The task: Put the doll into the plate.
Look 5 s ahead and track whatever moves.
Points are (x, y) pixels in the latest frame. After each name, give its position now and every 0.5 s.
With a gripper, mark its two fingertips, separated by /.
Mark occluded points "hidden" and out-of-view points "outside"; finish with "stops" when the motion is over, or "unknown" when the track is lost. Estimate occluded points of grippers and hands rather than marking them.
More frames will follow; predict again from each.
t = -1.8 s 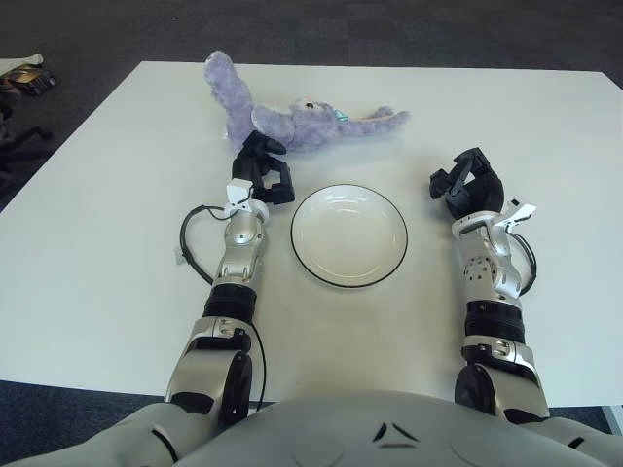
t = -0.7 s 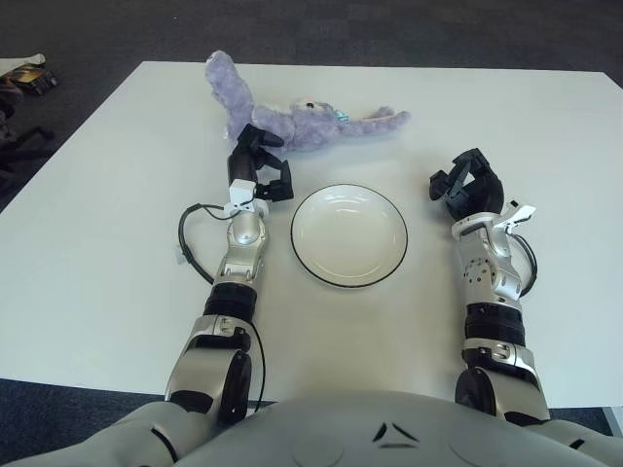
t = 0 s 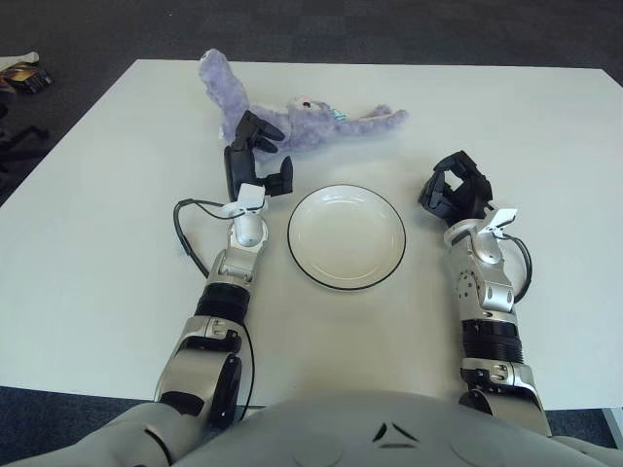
left gripper: (288, 157)/(284, 137) (293, 160)/(284, 131) (296, 168)/(279, 124) (294, 178)/(269, 116) (291, 179)/(263, 110) (288, 177)/(258, 109) (284, 175)/(257, 103) (283, 175)/(264, 97) (282, 169)/(268, 88) (283, 161)/(271, 79) (281, 153)/(275, 72)
right gripper: (431, 179)/(434, 168) (420, 177)/(421, 160) (407, 173)/(413, 145) (394, 170)/(410, 127) (388, 170)/(405, 124) (383, 170)/(398, 122) (376, 169)/(390, 116) (364, 166)/(375, 104) (354, 161)/(363, 92) (350, 157)/(356, 87) (347, 154)/(351, 86)

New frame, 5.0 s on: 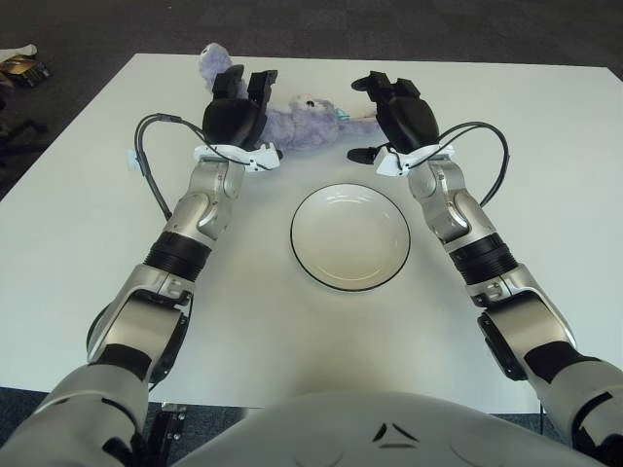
purple plush rabbit doll: (290, 119) (291, 118) (292, 117) (293, 116) (294, 115) (295, 115) (296, 116) (297, 118) (299, 120) (300, 123) (303, 124)
left gripper: (281, 153)/(275, 72) (278, 148)/(278, 75) (275, 144)/(280, 79) (275, 142)/(280, 81) (273, 139)/(279, 85) (273, 137)/(280, 90) (273, 136)/(281, 93) (273, 139)/(283, 97) (273, 143)/(284, 101) (275, 146)/(286, 104) (279, 145)/(288, 105)
right gripper: (347, 154)/(351, 86) (347, 153)/(353, 86) (347, 152)/(352, 84) (342, 148)/(344, 81) (339, 142)/(338, 76) (340, 139)/(339, 72) (341, 140)/(336, 75) (344, 144)/(339, 82) (347, 149)/(344, 89) (350, 153)/(347, 96) (349, 156)/(347, 98)

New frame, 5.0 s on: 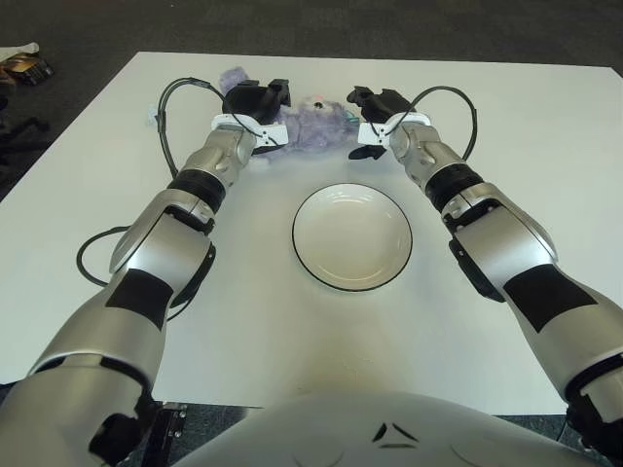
purple plush rabbit doll: (303, 124) (309, 125) (316, 126) (323, 128) (328, 131) (329, 131) (329, 131) (330, 131) (330, 130) (333, 126) (337, 123)
left gripper: (279, 145)/(288, 105) (288, 146)/(294, 106) (297, 146)/(301, 108) (305, 146)/(307, 110) (310, 148)/(313, 113) (311, 148)/(314, 115) (311, 148)/(314, 115) (311, 149)/(314, 115) (312, 148)/(314, 115) (311, 145)/(314, 111) (304, 144)/(311, 110)
right gripper: (349, 156)/(347, 98) (345, 156)/(345, 98) (344, 157)/(345, 99) (346, 159)/(346, 100) (350, 160)/(346, 102) (352, 159)/(350, 103) (353, 157)/(353, 103) (353, 155)/(355, 104) (354, 153)/(358, 103) (361, 148)/(363, 96) (373, 143)/(371, 87)

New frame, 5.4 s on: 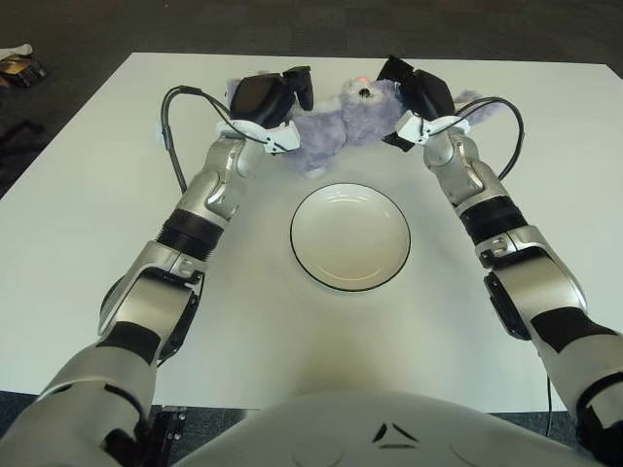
purple plush rabbit doll: (340, 121) (341, 125) (341, 128) (340, 130) (340, 134) (341, 134) (343, 134) stops
left gripper: (299, 143)/(309, 110) (296, 144)/(312, 111) (297, 141)/(313, 113) (305, 139)/(315, 115) (308, 142)/(315, 117) (304, 142)/(312, 118) (304, 143)/(312, 119) (300, 157)/(315, 112) (294, 176)/(319, 102) (290, 193)/(323, 95) (300, 203)/(329, 96)
right gripper: (382, 139)/(378, 81) (385, 147)/(378, 87) (389, 152)/(378, 89) (390, 156)/(378, 90) (391, 162)/(381, 93) (394, 165)/(384, 93) (398, 166)/(388, 91) (401, 167)/(389, 90) stops

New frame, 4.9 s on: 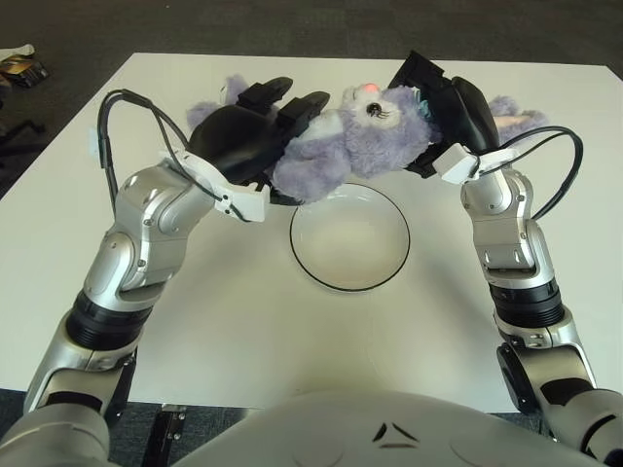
purple plush rabbit doll: (344, 138) (343, 144) (349, 160) (358, 172) (364, 185) (367, 194) (367, 202) stops
left gripper: (301, 202)/(329, 95) (292, 204)/(329, 103) (289, 196)/(329, 121) (295, 193)/(331, 131) (299, 198)/(333, 145) (301, 206)/(334, 158) (297, 222)/(333, 173) (298, 222)/(333, 173) (300, 219)/(330, 166) (303, 213)/(329, 153) (306, 206)/(329, 140)
right gripper: (405, 169)/(388, 89) (404, 175)/(386, 95) (409, 192)/(394, 114) (415, 206)/(404, 129) (419, 218)/(407, 145) (422, 224)/(409, 154) (421, 230)/(408, 162) (417, 233)/(407, 164) (415, 229)/(404, 159) (444, 216)/(419, 144) (473, 203)/(433, 129)

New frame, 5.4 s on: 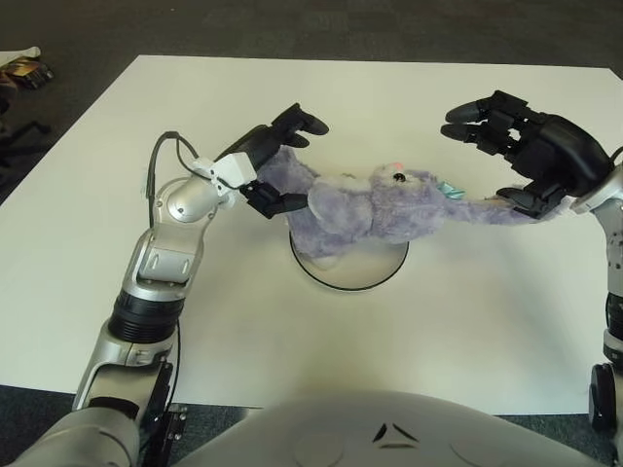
purple plush rabbit doll: (369, 205) (369, 205) (369, 205) (369, 205) (369, 205) (369, 205) (370, 206) (373, 210) (377, 213) stops
left gripper: (309, 200)/(328, 130) (283, 172)/(285, 94) (254, 145)/(243, 75) (224, 119)/(201, 68) (217, 115)/(201, 87) (219, 121)/(213, 103) (226, 125)/(225, 110) (239, 132)/(243, 118) (247, 137)/(253, 122) (250, 141)/(256, 125) (252, 143)/(258, 127)
right gripper: (496, 193)/(445, 118) (540, 195)/(450, 119) (557, 195)/(452, 120) (559, 194)/(453, 121) (558, 192)/(453, 120) (525, 168)/(465, 117) (509, 136)/(491, 119) (499, 131)/(497, 125) (484, 138)/(486, 132) (482, 142)/(485, 136) (481, 145)/(485, 139)

